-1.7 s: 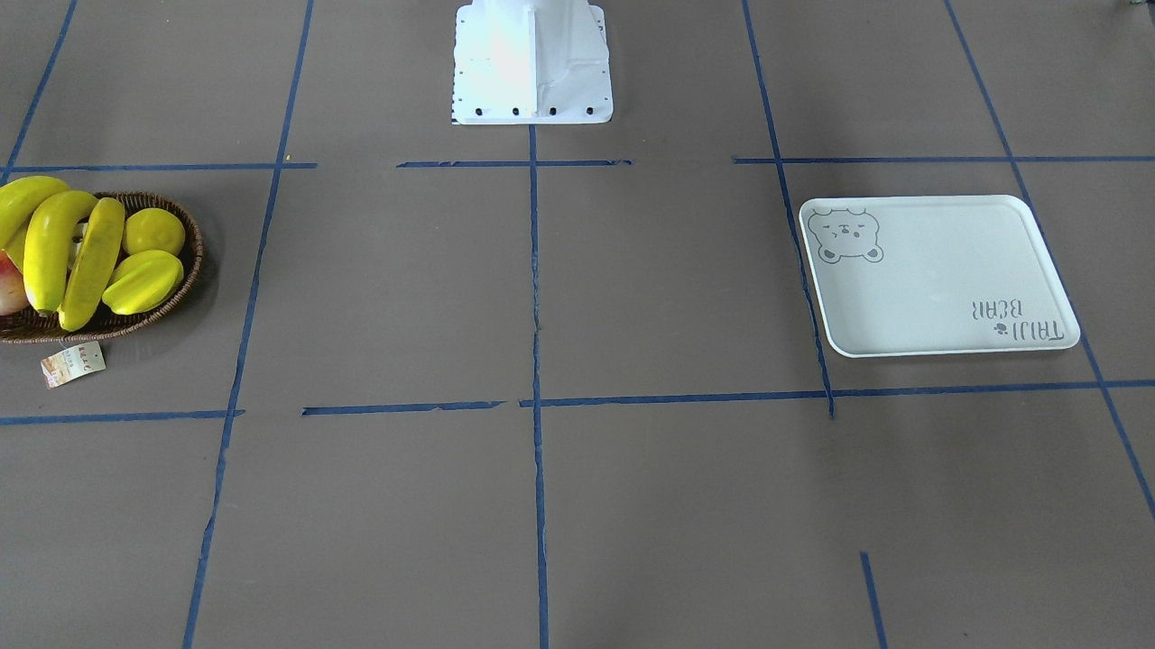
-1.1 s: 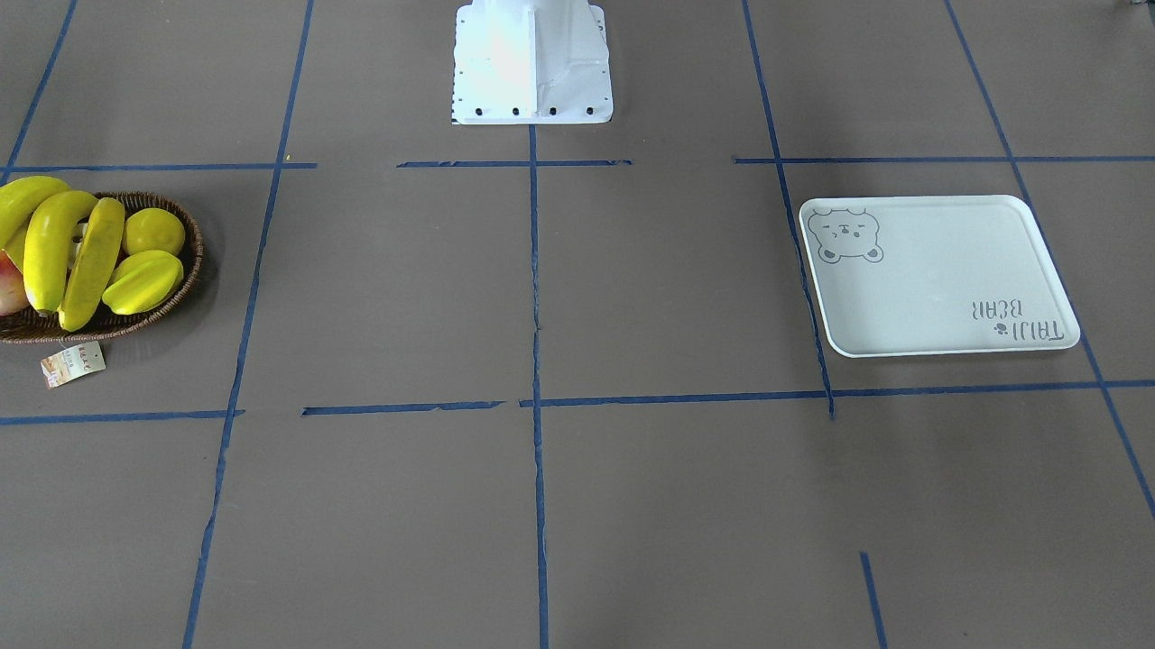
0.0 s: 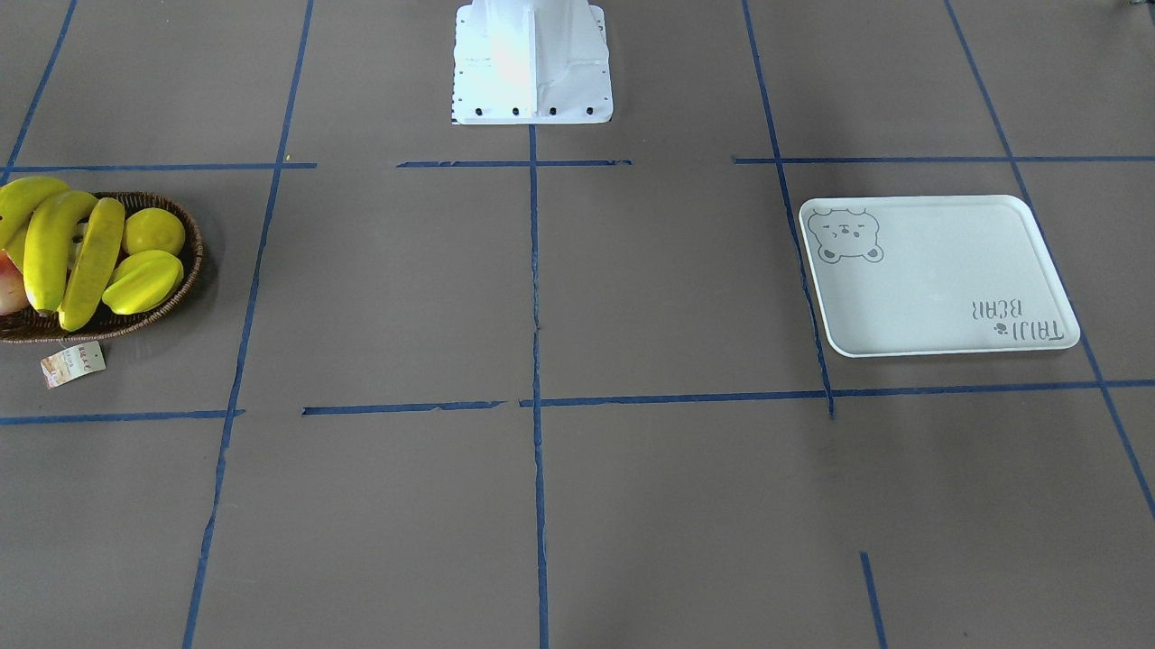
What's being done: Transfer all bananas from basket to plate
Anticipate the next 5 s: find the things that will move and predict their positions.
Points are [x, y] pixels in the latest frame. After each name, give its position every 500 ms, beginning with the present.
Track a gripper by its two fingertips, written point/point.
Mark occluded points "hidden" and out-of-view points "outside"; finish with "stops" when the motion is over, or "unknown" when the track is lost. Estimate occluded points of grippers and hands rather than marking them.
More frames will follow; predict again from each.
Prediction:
slender curved yellow banana: [18, 204] [18, 204] [18, 204] [17, 204] [16, 203] [14, 190] [12, 178] [112, 203] [277, 249] [407, 276] [490, 275]
robot's left gripper: outside outside outside outside outside outside outside outside outside/[1121, 274] [941, 308]/[882, 296] [776, 294]/[717, 284]
robot's right gripper: outside [26, 229]/outside [23, 225]/outside [20, 223]/outside [17, 223]/outside [9, 193]/outside [24, 178]/outside [151, 220]/[117, 225] [295, 234]/[264, 241] [421, 263]/[394, 271] [526, 273]/[501, 282]

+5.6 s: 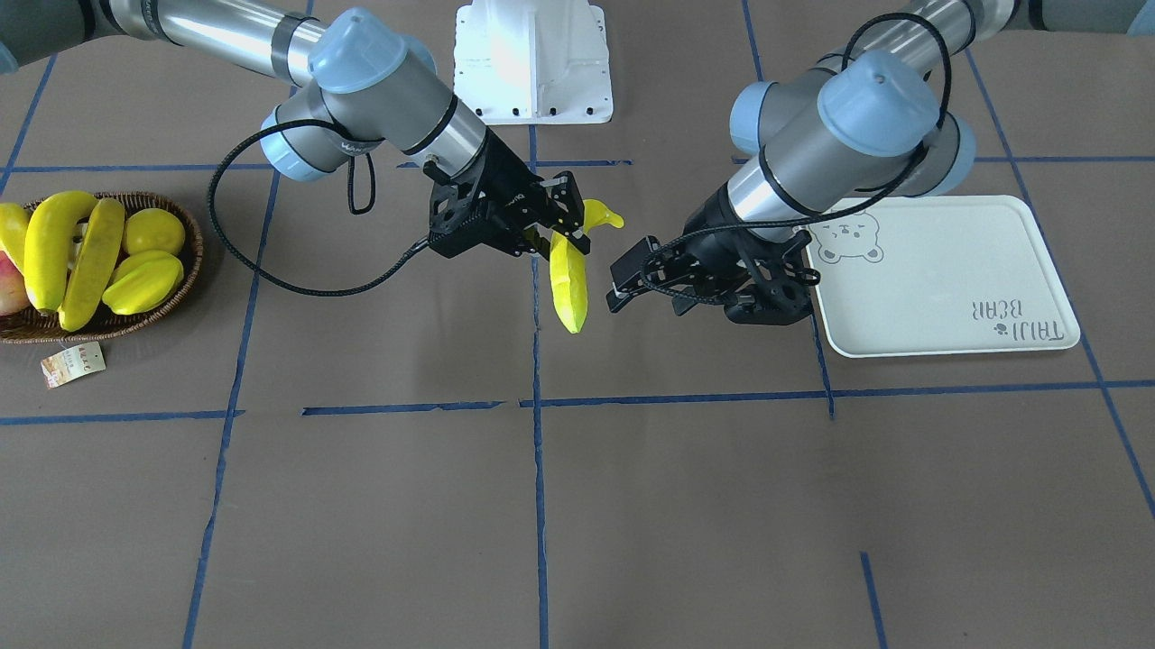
slender curved yellow banana: [572, 265] [583, 259] [591, 254] [592, 252] [592, 252] [592, 252] [592, 252] [638, 267] [716, 293] [797, 316] [908, 303]
robot's left gripper: [672, 311]/[612, 307] [630, 304]/[570, 301] [609, 297]/[557, 292] [600, 296]/[554, 291] [594, 295]/[555, 291] [591, 294]/[558, 292] [586, 295]/[563, 293] [588, 296]/[566, 294] [644, 319]/[622, 320] [802, 358]/[785, 365] [937, 336]/[921, 344]
robot's right gripper: [590, 254]/[565, 265] [605, 245]/[581, 257] [608, 243]/[583, 255] [609, 243]/[584, 254] [610, 242]/[585, 254] [609, 242]/[584, 254] [609, 245]/[583, 257] [621, 231]/[563, 256] [591, 259]/[530, 276] [511, 304]/[446, 306] [376, 290]/[299, 290]

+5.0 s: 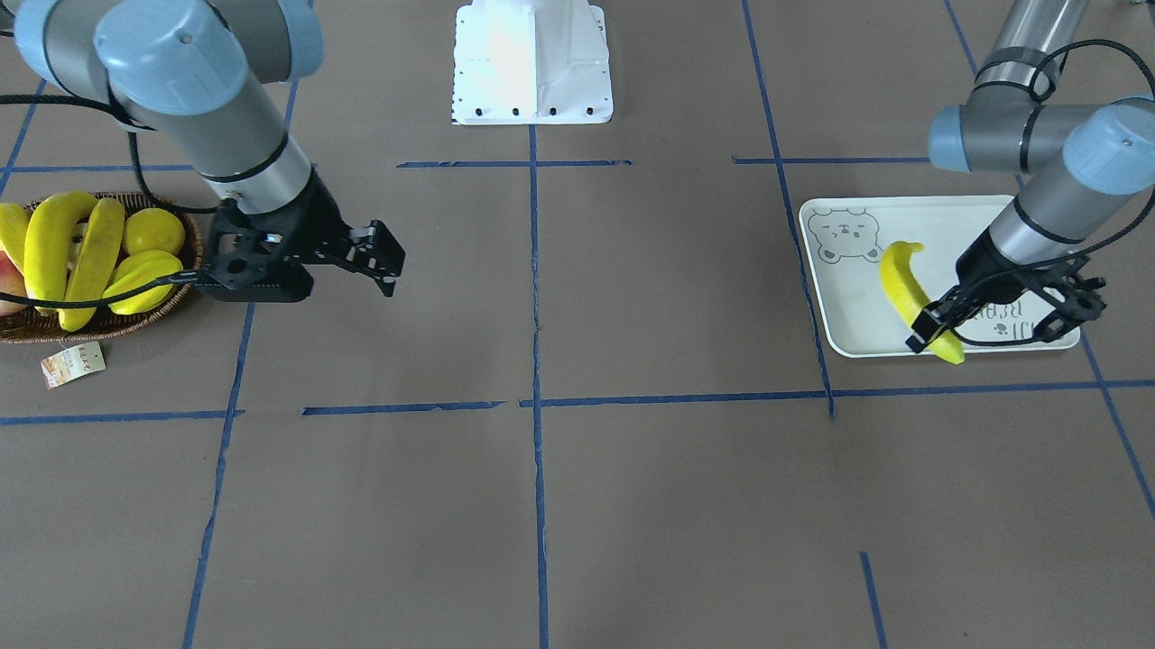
slender curved yellow banana: [913, 303] [953, 289] [992, 275] [1002, 273] stops
robot's left gripper: [941, 334]/[926, 342] [996, 297]/[978, 304] [1022, 292]/[1003, 299] [1057, 292]/[1018, 305] stops
robot's right gripper: [370, 289]/[293, 289] [243, 273]/[157, 280] [203, 273]/[114, 283] [195, 273]/[105, 283] [128, 234]/[37, 246] [78, 231]/outside [95, 237]/[22, 240] [82, 221]/[14, 222] [83, 222]/[20, 223] [85, 224]/[26, 224] [79, 226]/[43, 227]

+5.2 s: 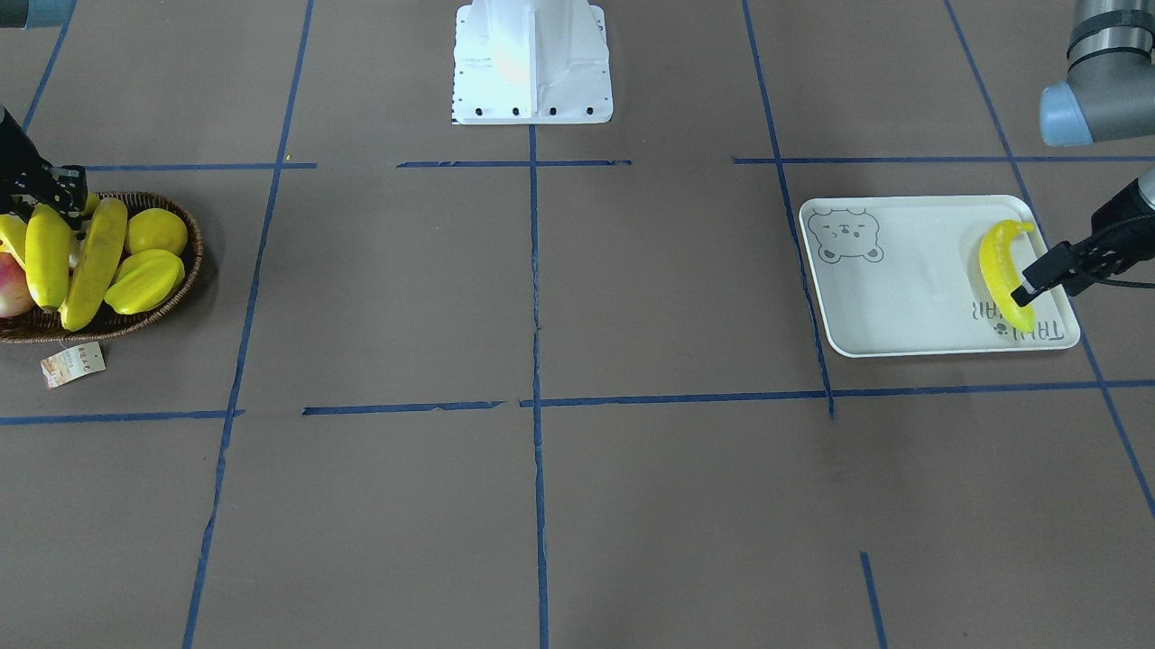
thick curved yellow banana: [50, 245] [43, 232] [35, 218] [124, 232] [315, 275] [415, 301] [501, 296] [547, 283] [563, 275] [577, 267] [577, 267]
robot's left gripper: [1062, 294]/[1015, 303] [1062, 294]/[1014, 303] [1061, 293]/[1014, 303] [1042, 305]/[994, 313] [904, 322]/[857, 328] [767, 310]/[715, 313] [687, 302]/[632, 305] [619, 292]/[562, 297] [596, 292]/[540, 296] [583, 297]/[539, 301] [581, 299]/[544, 303]
robot's right gripper: [79, 225]/[44, 226] [72, 204]/[37, 205] [47, 181]/[7, 183] [146, 223]/[109, 230] [343, 249]/[309, 257] [443, 282]/[414, 291] [535, 274]/[508, 284] [580, 252]/[553, 263] [594, 243]/[566, 255] stops

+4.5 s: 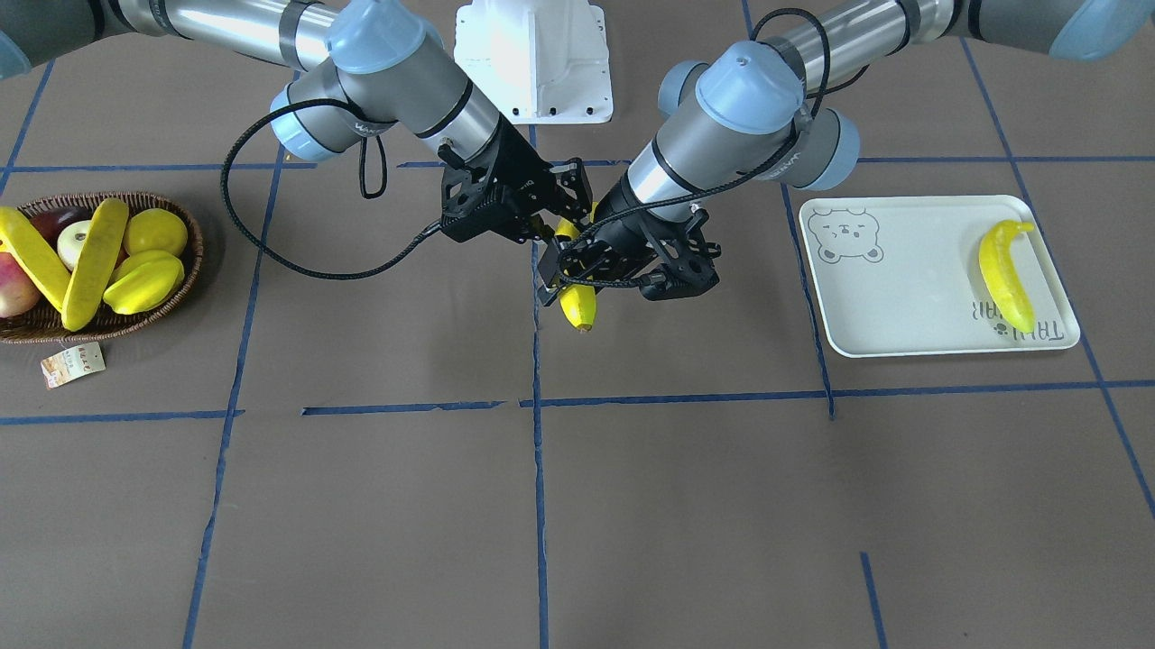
thick curved yellow banana: [577, 267] [577, 267] [576, 268] [579, 270] [612, 274] [732, 278] [851, 282] [920, 282] [953, 279] [975, 279] [975, 281]
robot's left gripper: [584, 296]/[538, 301] [581, 299]/[544, 303] [574, 302]/[550, 304] [576, 302]/[552, 305] [607, 315]/[584, 318] [741, 346]/[723, 355] [878, 327]/[864, 340] [952, 301]/[935, 313] [986, 302]/[969, 314] [1000, 302]/[976, 318] [1042, 295]/[1002, 321]
robot's right gripper: [596, 241]/[569, 253] [595, 242]/[567, 254] [594, 242]/[566, 254] [603, 236]/[555, 255] [588, 251]/[527, 270] [511, 288]/[444, 292] [403, 284]/[326, 283] [351, 290]/[271, 291] [348, 290]/[267, 291] stops

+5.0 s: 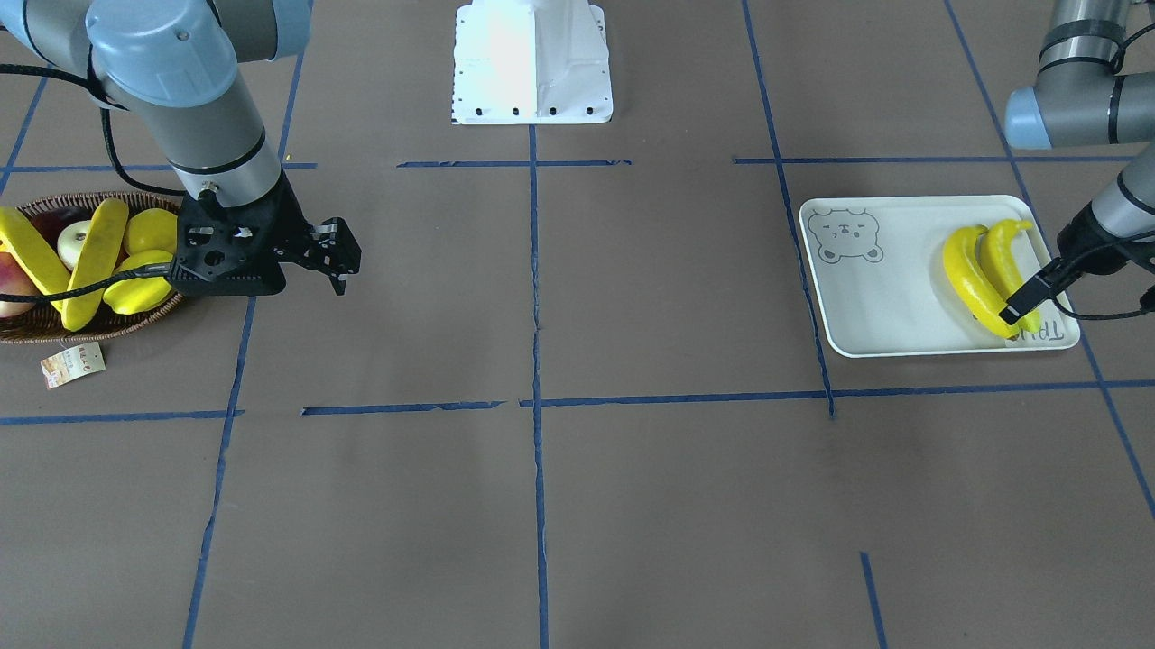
long darker yellow banana: [96, 263] [96, 263] [96, 263] [94, 264] [92, 264] [90, 261] [91, 243] [92, 226] [191, 247] [316, 270] [429, 275]
robot's left gripper: [1042, 294]/[1003, 321] [1024, 284]/[980, 300] [1012, 284]/[966, 295] [1011, 284]/[965, 295] [1011, 284]/[965, 295] [1011, 285]/[965, 296] [1009, 285]/[962, 296] [1006, 287]/[960, 297] [979, 293]/[933, 304] [886, 302]/[840, 313] [777, 294]/[730, 308]
robot's right gripper: [341, 291]/[259, 292] [248, 277]/[162, 284] [131, 247]/[43, 249] [135, 253]/[51, 253] [128, 247]/[52, 246] [119, 246]/[66, 246] [110, 244]/[73, 243] [104, 203]/[65, 201] [204, 218]/[166, 218] [348, 273]/[315, 274] [473, 300]/[447, 305]

